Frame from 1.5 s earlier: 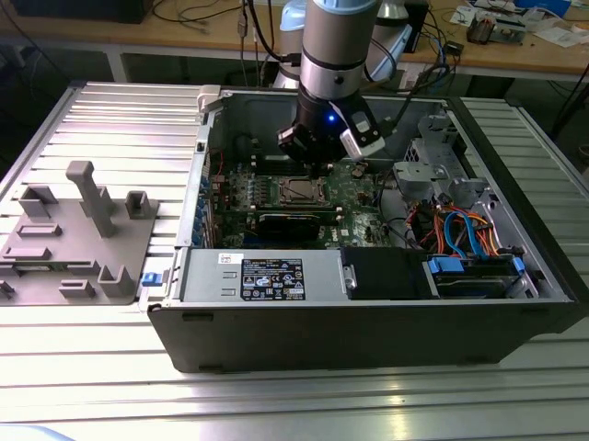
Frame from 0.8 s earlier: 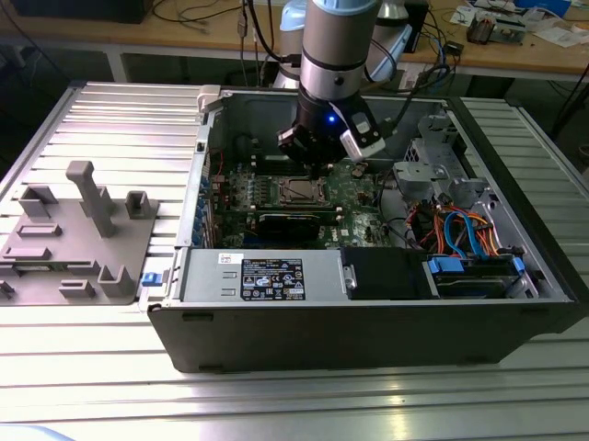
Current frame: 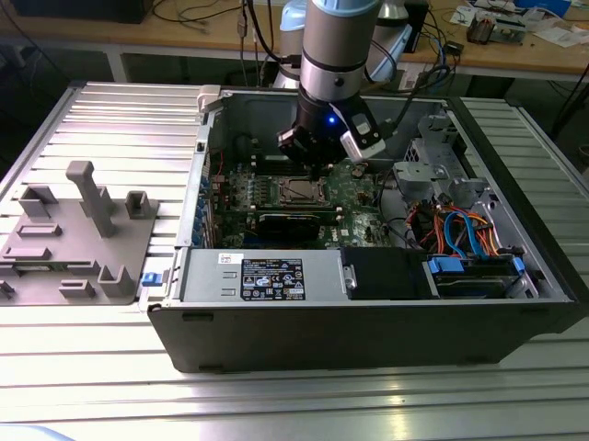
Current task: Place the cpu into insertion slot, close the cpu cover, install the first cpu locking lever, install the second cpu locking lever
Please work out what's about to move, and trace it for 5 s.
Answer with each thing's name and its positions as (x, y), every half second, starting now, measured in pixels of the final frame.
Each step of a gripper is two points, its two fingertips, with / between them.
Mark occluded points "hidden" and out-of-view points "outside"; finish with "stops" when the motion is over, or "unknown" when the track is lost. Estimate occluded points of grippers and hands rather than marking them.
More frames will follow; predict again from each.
gripper: (314, 176)/(313, 176) (314, 177)/(313, 177) (314, 177)/(313, 177) (313, 179)/(312, 179) (311, 180)/(310, 180) (310, 181)/(310, 181) (310, 182)/(309, 182) (309, 183)/(308, 183) (307, 185)/(307, 185) (304, 187)/(303, 187) (300, 188)/(300, 188)

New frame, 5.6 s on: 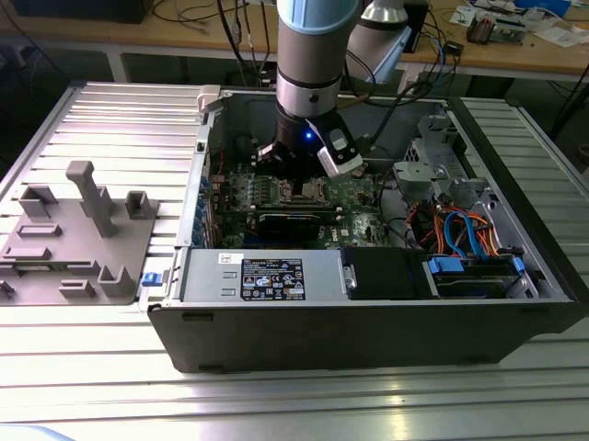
gripper: (296, 190)/(295, 190) (290, 192)/(290, 192) (287, 196)/(286, 196) (285, 200)/(284, 200) (280, 203)/(280, 203) (278, 204)/(278, 204) (277, 203)/(276, 203) (276, 202)/(275, 202) (276, 199)/(276, 199) (278, 198)/(278, 198) (281, 198)/(281, 198)

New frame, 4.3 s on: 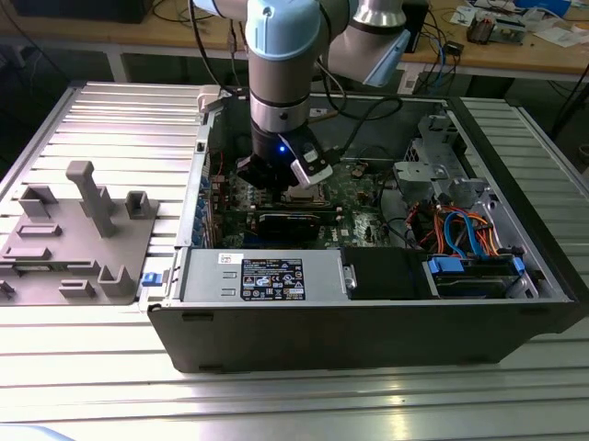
gripper: (276, 197)/(276, 198) (280, 198)/(279, 198) (283, 197)/(283, 197) (286, 197)/(286, 197) (290, 196)/(289, 196) (292, 196)/(291, 196) (293, 196)/(293, 196) (295, 195)/(295, 195) (298, 193)/(298, 193) (300, 191)/(299, 191) (301, 188)/(301, 189)

